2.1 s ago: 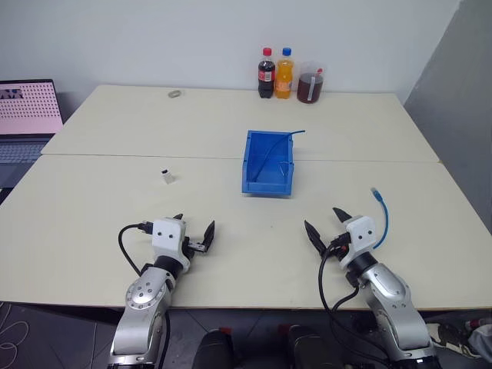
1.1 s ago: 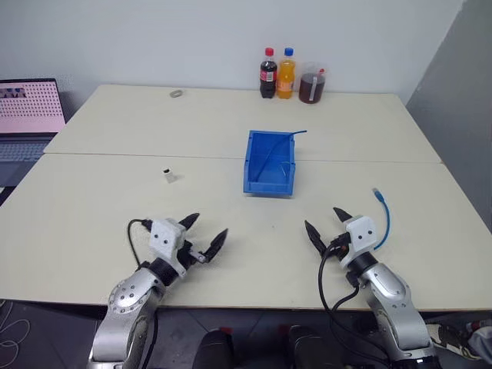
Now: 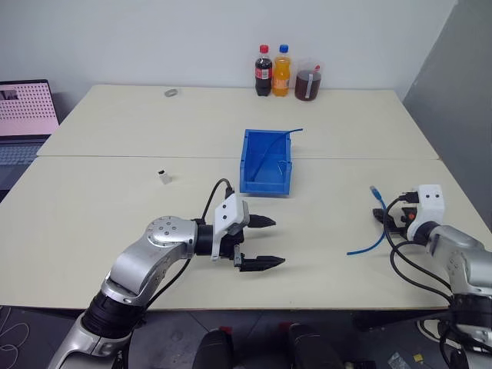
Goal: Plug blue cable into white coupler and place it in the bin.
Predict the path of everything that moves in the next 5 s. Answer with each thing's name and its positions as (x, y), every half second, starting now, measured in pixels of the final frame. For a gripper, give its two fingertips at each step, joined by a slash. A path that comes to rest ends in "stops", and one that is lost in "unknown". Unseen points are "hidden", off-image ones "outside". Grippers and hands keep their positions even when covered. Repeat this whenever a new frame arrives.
blue cable with plug: (381, 228) (383, 228) (377, 214) (296, 224) (278, 235) (277, 234) (277, 234) (283, 225) (307, 184) (320, 179) (332, 174)
left gripper: (276, 223)/(286, 260) (273, 225)/(283, 261) (211, 252)/(221, 282) (191, 231)/(205, 254) (190, 231)/(204, 256) (214, 217)/(227, 242) (227, 226)/(231, 242) (231, 225)/(233, 231) (252, 199)/(255, 204) (258, 198)/(260, 202) (264, 197)/(265, 201)
right gripper: (373, 212)/(377, 208) (378, 205)/(380, 202) (353, 187)/(354, 183) (255, 215)/(256, 208) (238, 239)/(240, 220) (250, 245)/(259, 218) (263, 242)/(276, 216) (268, 240)/(282, 214) (271, 239)/(284, 216) (267, 220)/(277, 204) (264, 200)/(269, 192)

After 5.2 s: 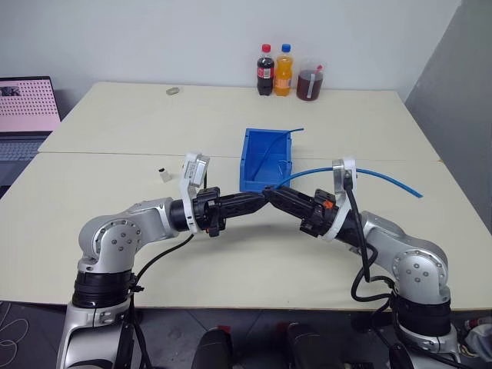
blue cable with plug: (337, 171) (331, 176) (324, 181) (327, 174) (328, 169) (327, 169) (327, 169) (327, 169) (326, 173) (324, 181) (322, 188)
white coupler: (165, 175) (164, 175) (164, 175) (166, 174) (168, 173) (171, 172) hidden hidden hidden hidden (250, 232)
left gripper: (266, 196)/(268, 201) (256, 198)/(261, 209) (240, 201)/(251, 221) (182, 198)/(211, 204) (146, 190)/(186, 186) (148, 176)/(186, 171) (157, 172)/(182, 169) (163, 170)/(176, 168) (183, 182)/(192, 184) (216, 203)/(222, 209) (249, 223)/(251, 235)
right gripper: (262, 192)/(266, 188) (260, 199)/(264, 194) (256, 208)/(260, 202) (262, 196)/(266, 191) (265, 189)/(269, 184) (264, 189)/(268, 184) (265, 190)/(269, 185) (265, 190)/(269, 185) (264, 196)/(268, 191) (263, 205)/(266, 199) (262, 214)/(265, 208)

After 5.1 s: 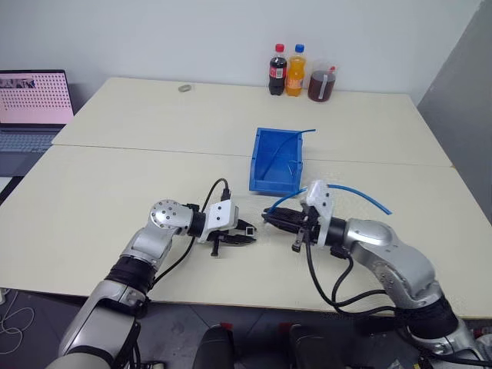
blue cable with plug: (322, 189) (305, 196) (299, 199) (301, 202) (300, 206) (293, 201) (291, 201) (305, 192) (295, 171) (279, 147) (269, 129)
white coupler: (250, 232) (250, 234) (251, 236) (251, 237) (251, 237) (249, 239) (249, 240) (255, 232) (260, 208) (264, 180) (269, 164)
left gripper: (255, 228)/(257, 240) (256, 230)/(257, 242) (256, 233)/(257, 245) (256, 234)/(258, 246) (256, 234)/(258, 247) (255, 236)/(256, 248) (254, 237)/(256, 249) (239, 220)/(246, 248) (226, 200)/(239, 228) (215, 180)/(234, 204) (198, 164)/(223, 185)
right gripper: (261, 216)/(264, 210) (250, 223)/(252, 217) (246, 227)/(247, 221) (248, 230)/(249, 223) (248, 234)/(249, 227) (245, 235)/(246, 229) (244, 236)/(246, 229) (252, 223)/(253, 217) (274, 207)/(279, 195) (299, 191)/(308, 172) (311, 179)/(326, 156)

